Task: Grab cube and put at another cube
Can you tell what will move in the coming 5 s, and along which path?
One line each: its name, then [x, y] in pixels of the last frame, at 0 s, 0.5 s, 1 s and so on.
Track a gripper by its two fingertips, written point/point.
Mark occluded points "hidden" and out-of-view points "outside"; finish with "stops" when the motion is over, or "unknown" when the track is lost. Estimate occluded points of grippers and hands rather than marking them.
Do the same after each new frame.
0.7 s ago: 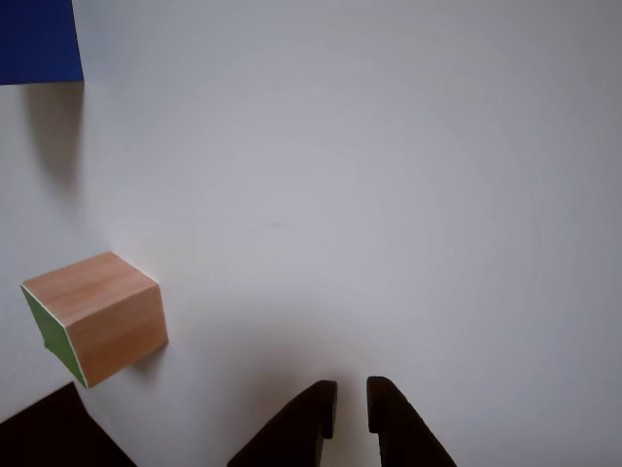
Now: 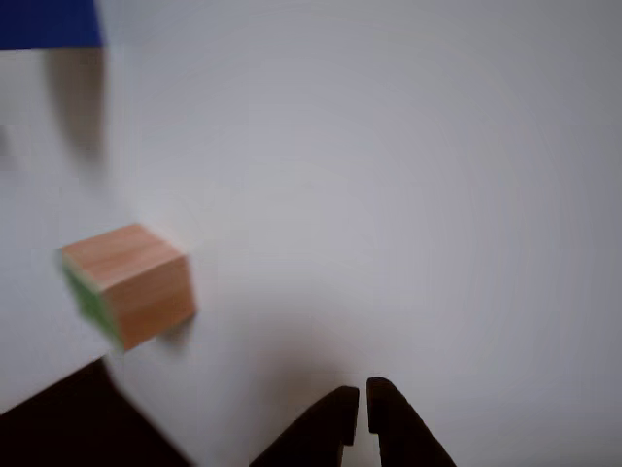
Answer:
wooden cube with green top: [129, 286] [148, 276] [166, 267] [197, 250] [233, 259] [238, 344] [245, 400] [259, 405] [263, 400] stops
black robot gripper: [355, 387]/[372, 378] [278, 383]/[373, 376] [202, 378]/[373, 374] [135, 380]/[373, 373] [95, 390]/[373, 373] [81, 393]/[373, 373] [121, 384]/[374, 372] [163, 376]/[375, 372] stops

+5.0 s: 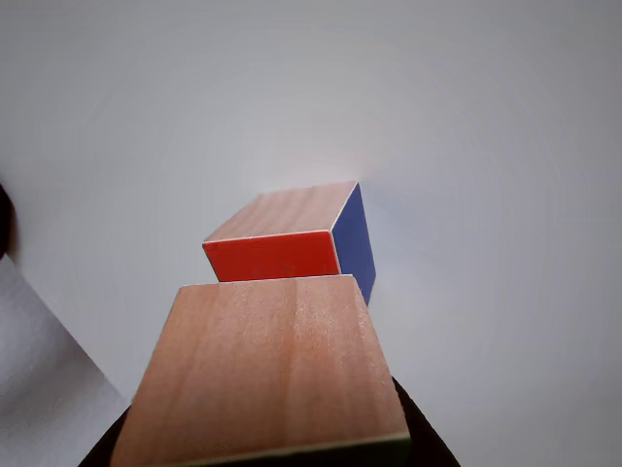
wooden cube with green top: [263, 400] [253, 400] [242, 401] [209, 374] [127, 235] [56, 86] [15, 13] [19, 10] hidden hidden hidden
black robot gripper: [166, 376]/[375, 372] [139, 380]/[376, 371] [112, 384]/[376, 370] [65, 399]/[374, 372] [23, 411]/[373, 372] [62, 401]/[373, 373] [143, 382]/[373, 375] [220, 375]/[371, 377] [268, 379]/[372, 377] [316, 384]/[372, 377] [355, 387]/[372, 377]

